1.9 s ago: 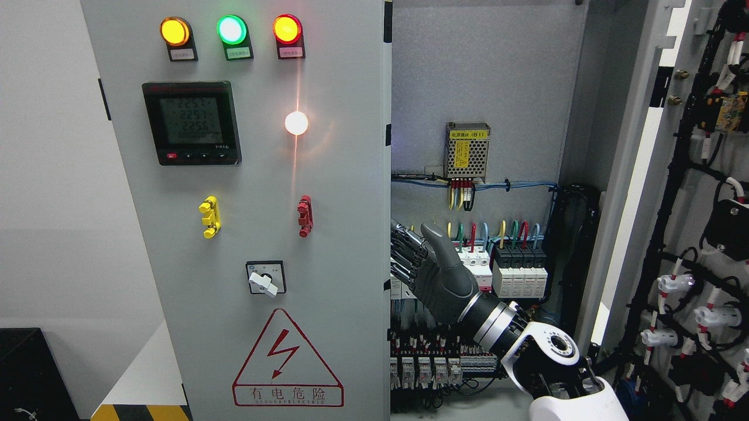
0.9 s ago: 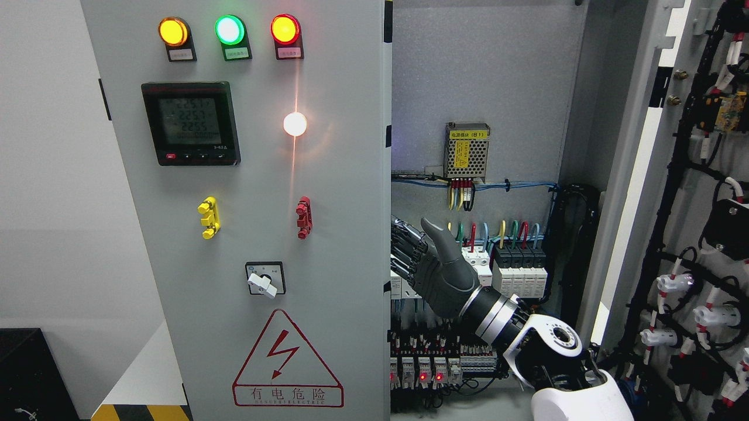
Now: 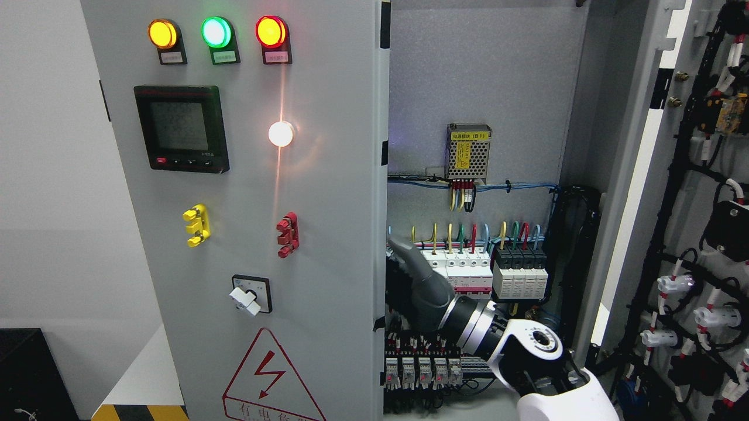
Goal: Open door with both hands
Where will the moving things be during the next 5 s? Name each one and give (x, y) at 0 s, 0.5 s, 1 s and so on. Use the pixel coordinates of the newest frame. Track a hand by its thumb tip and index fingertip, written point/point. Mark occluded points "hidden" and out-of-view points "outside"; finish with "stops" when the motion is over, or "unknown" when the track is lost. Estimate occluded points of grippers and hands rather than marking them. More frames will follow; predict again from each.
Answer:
grey cabinet door with indicator lights and meter: (248, 203) (211, 206) (156, 208) (141, 210) (137, 210) (137, 210) (137, 210) (137, 210) (132, 210) (106, 210) (89, 210)
right robot hand: (389, 237)/(350, 237) (405, 228)/(351, 225) (405, 242)/(349, 237) (388, 291)/(328, 285) (366, 338)/(302, 332) (336, 381)/(267, 379) (314, 408)/(239, 413) outside outside outside outside

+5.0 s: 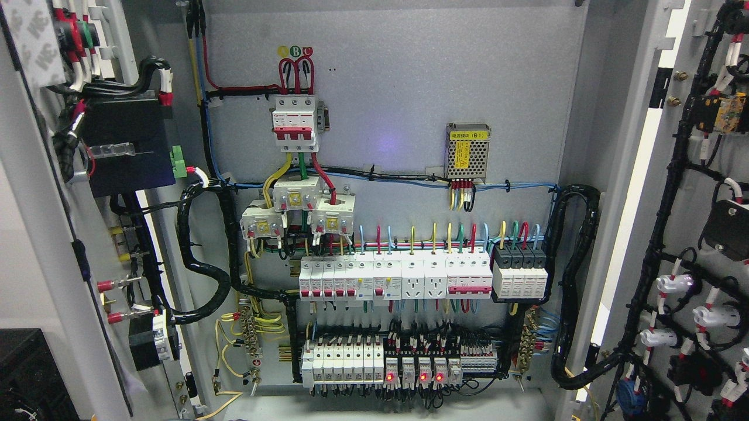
grey cabinet door with indicator lights and meter: (89, 210) (77, 213) (72, 216) (68, 219) stops
right robot hand: outside outside outside outside outside outside (250, 418)/(181, 420) (329, 411)/(252, 412) (397, 413)/(317, 396) (436, 409)/(382, 391) (482, 417)/(438, 401)

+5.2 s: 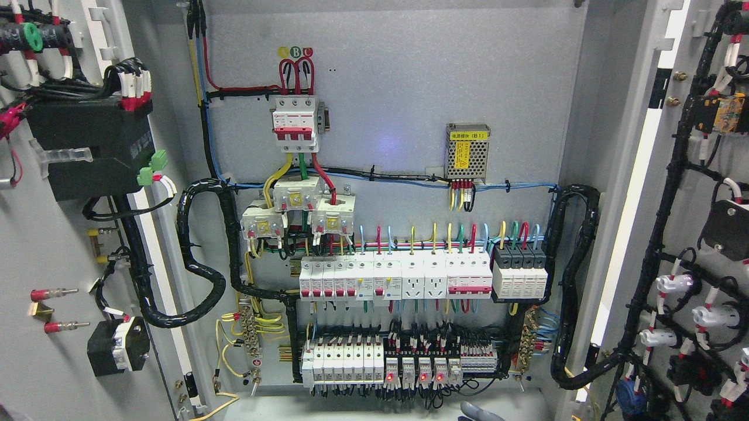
right robot hand: (501, 420)/(461, 406) (555, 408)/(518, 395) (609, 396)/(575, 385) (663, 386)/(632, 375) (713, 380)/(685, 367) (745, 378)/(719, 364) outside outside outside outside outside
left robot hand: outside outside outside outside outside outside (123, 420)/(150, 413) (82, 419)/(111, 408) (45, 411)/(75, 401) (14, 404)/(38, 396) (1, 408)/(16, 399)

